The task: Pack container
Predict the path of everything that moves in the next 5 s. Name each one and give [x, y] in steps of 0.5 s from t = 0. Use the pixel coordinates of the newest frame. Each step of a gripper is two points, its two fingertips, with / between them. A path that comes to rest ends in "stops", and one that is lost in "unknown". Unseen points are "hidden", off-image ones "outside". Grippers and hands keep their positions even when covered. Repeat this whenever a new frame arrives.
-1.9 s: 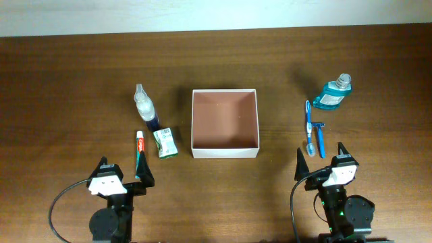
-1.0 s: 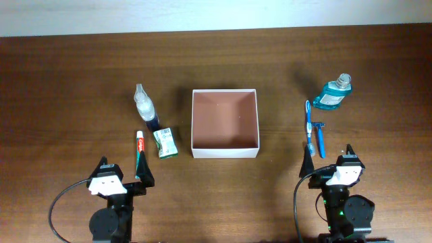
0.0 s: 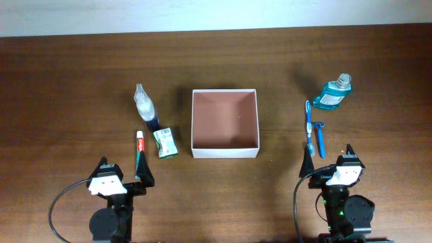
robot's right gripper: [307, 147]/[343, 146] [307, 145]/[343, 143] [285, 155]/[314, 143] [323, 112]/[364, 113] [318, 78]/[356, 79] [328, 78]/[366, 79] [324, 83]/[354, 83] [326, 81]/[352, 81] [330, 79]/[352, 79] [338, 80]/[359, 82] [334, 82]/[354, 84]

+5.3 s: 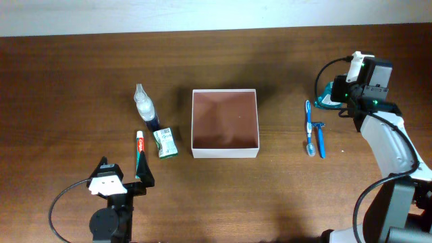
teal mouthwash bottle: [334, 92] [329, 88] [311, 78] [272, 80] [245, 85] [237, 94] [239, 98] stops
robot's right gripper: [337, 81]/[351, 82] [338, 80]/[344, 81] [309, 64]/[315, 63] [269, 64]/[275, 63] [236, 75]/[243, 73] [234, 81]/[240, 80] [235, 85]/[240, 85] [237, 87]/[243, 86] [237, 88]/[243, 87] [238, 84]/[244, 84] [232, 82]/[252, 81]

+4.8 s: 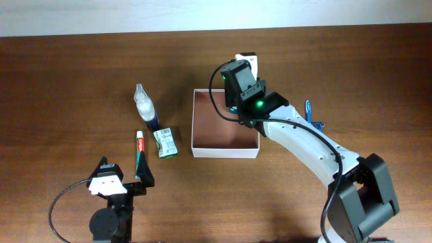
robot's right gripper: [235, 83]/[248, 82] [231, 80]/[253, 78] [258, 80]/[286, 77] [281, 102]/[308, 101] [277, 101]/[291, 102] [272, 101]/[272, 101] [265, 100]/[265, 100] [263, 100]/[263, 100] stops

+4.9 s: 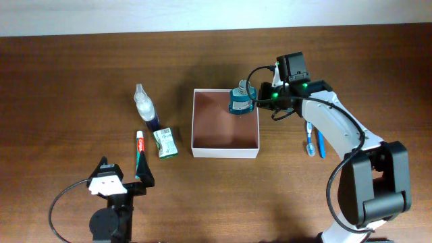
robot's left gripper: [107, 157]/[142, 152] [107, 157]/[142, 152] [107, 157]/[142, 152] [107, 157]/[142, 152] [107, 157]/[142, 152] [107, 157]/[142, 152] [107, 157]/[142, 152] [106, 143]/[144, 143] [113, 92]/[151, 94] [126, 92]/[159, 92] [127, 95]/[153, 90]
robot's right gripper: [261, 99]/[261, 99] [258, 100]/[258, 100] [257, 100]/[257, 100] [267, 93]/[279, 97] [298, 105]/[324, 115] [304, 111]/[333, 118] stops

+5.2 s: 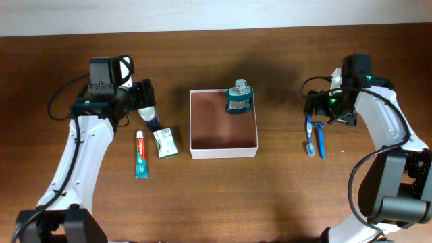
clear pump bottle with purple liquid: [146, 109] [146, 109] [146, 109] [146, 109] [146, 109] [146, 110] [145, 104] [144, 92] [182, 84] [205, 90] [207, 91]
robot's left gripper: [127, 95]/[152, 90] [126, 96]/[154, 90] [129, 96]/[151, 92] [135, 96]/[158, 94] [135, 99]/[155, 97] [136, 97]/[148, 96] [134, 95]/[140, 95] [130, 72]/[138, 72] [182, 67]/[188, 72] [210, 80]/[214, 87] [213, 81]/[216, 88]

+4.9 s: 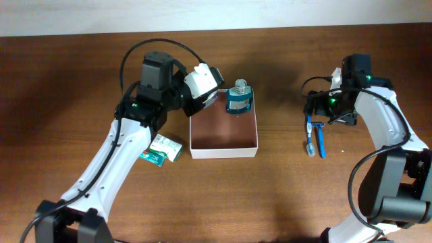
clear pump bottle with purple liquid: [207, 91] [208, 91] [207, 94] [205, 96] [201, 94] [198, 93] [198, 98] stops
open white box with pink interior: [223, 124] [220, 121] [219, 121] stops
robot's left gripper: [212, 81]/[216, 88] [214, 80]/[217, 86] [214, 82]/[217, 89] [216, 83]/[218, 88] [212, 73]/[216, 79] [200, 66]/[206, 69] [201, 71]/[206, 73] [199, 70]/[205, 73] [194, 70]/[210, 76] [189, 75]/[208, 83] [196, 100]/[196, 100]

